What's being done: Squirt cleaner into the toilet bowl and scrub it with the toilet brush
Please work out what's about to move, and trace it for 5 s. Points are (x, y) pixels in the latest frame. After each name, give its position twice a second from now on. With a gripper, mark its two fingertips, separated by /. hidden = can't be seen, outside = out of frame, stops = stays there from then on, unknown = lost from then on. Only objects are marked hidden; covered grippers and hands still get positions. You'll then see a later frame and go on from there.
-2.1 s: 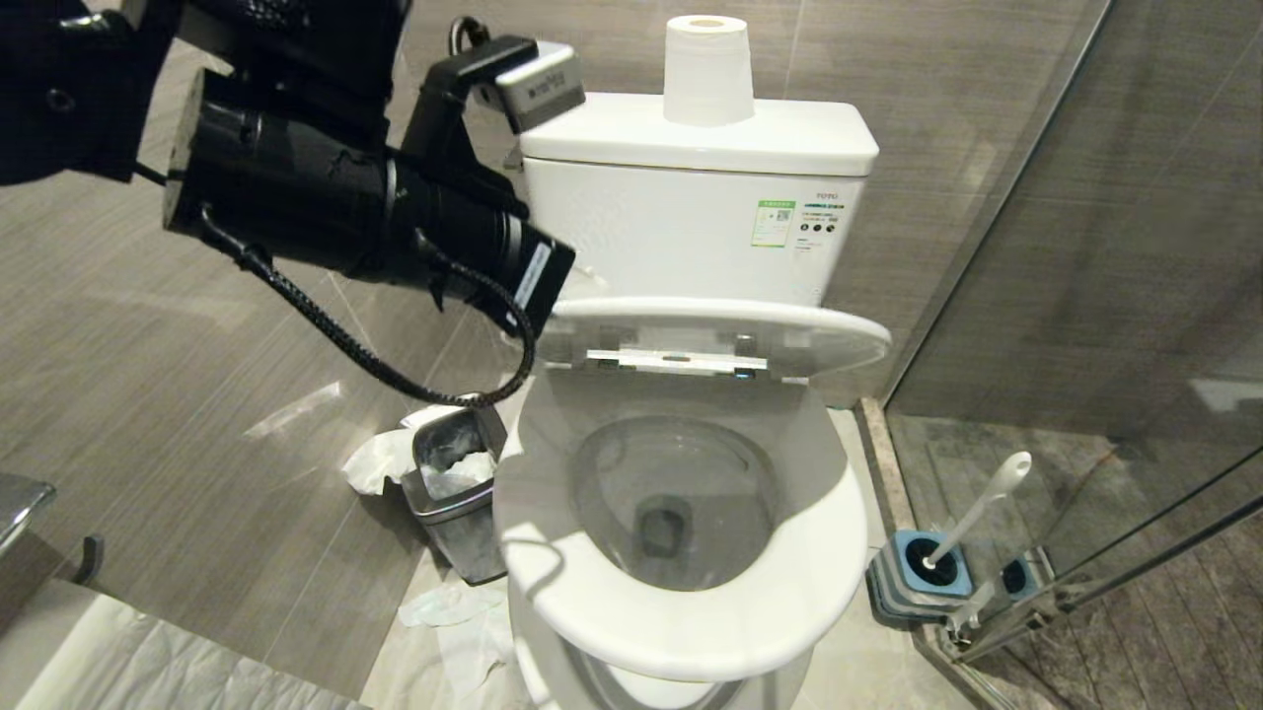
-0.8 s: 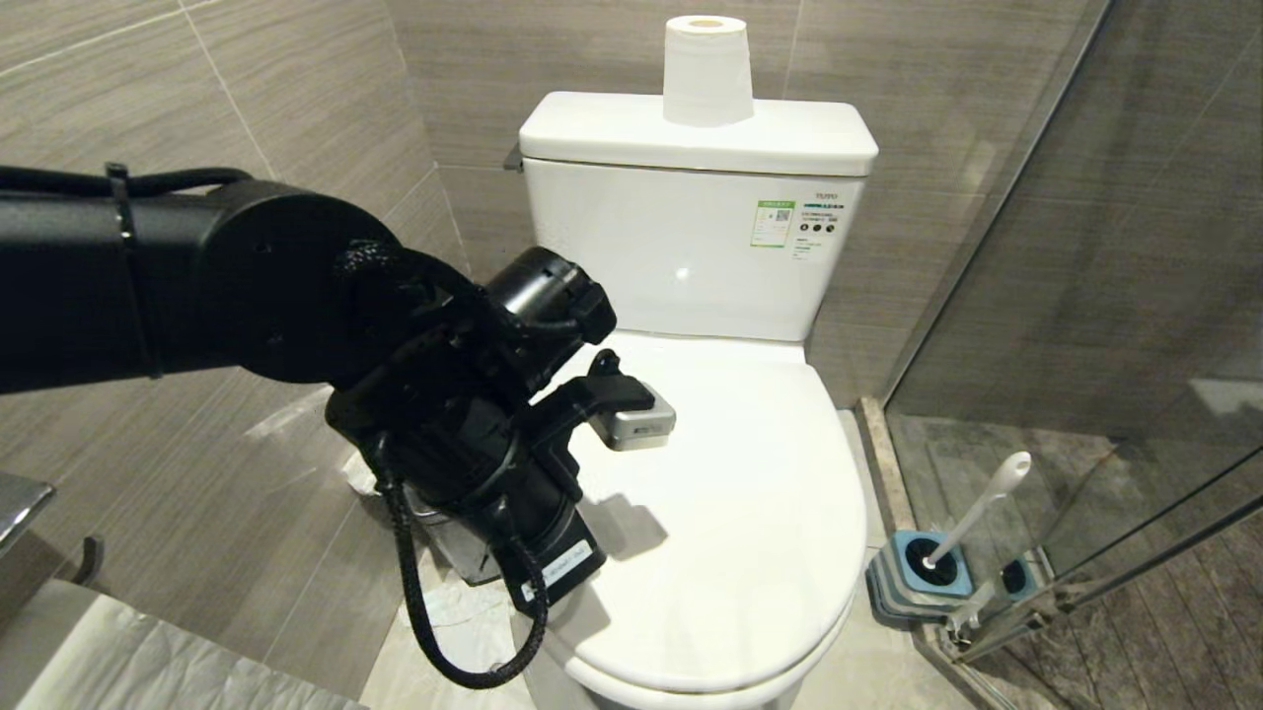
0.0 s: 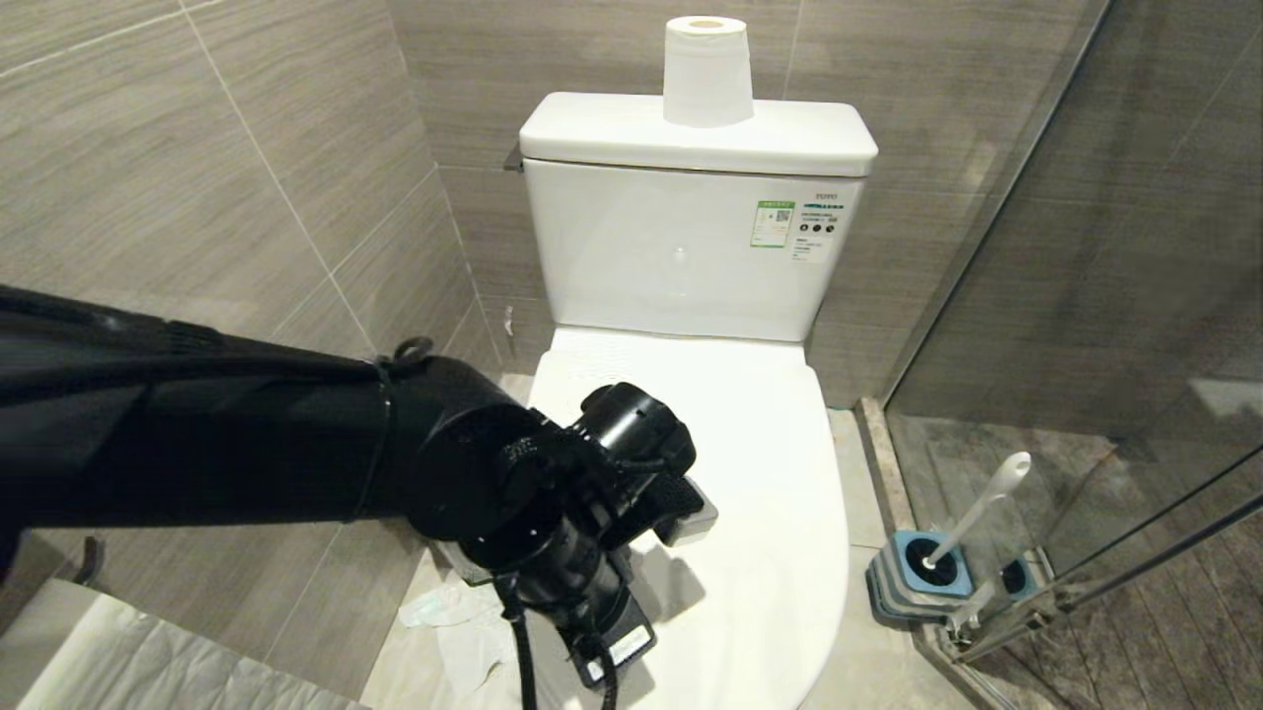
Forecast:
robot's left gripper: (614, 615)/(616, 617) (669, 574)/(670, 576) (675, 611)/(677, 613) (675, 592)/(677, 594) (514, 506)/(517, 507) (248, 505)/(251, 507) (85, 225)/(89, 225) outside stops

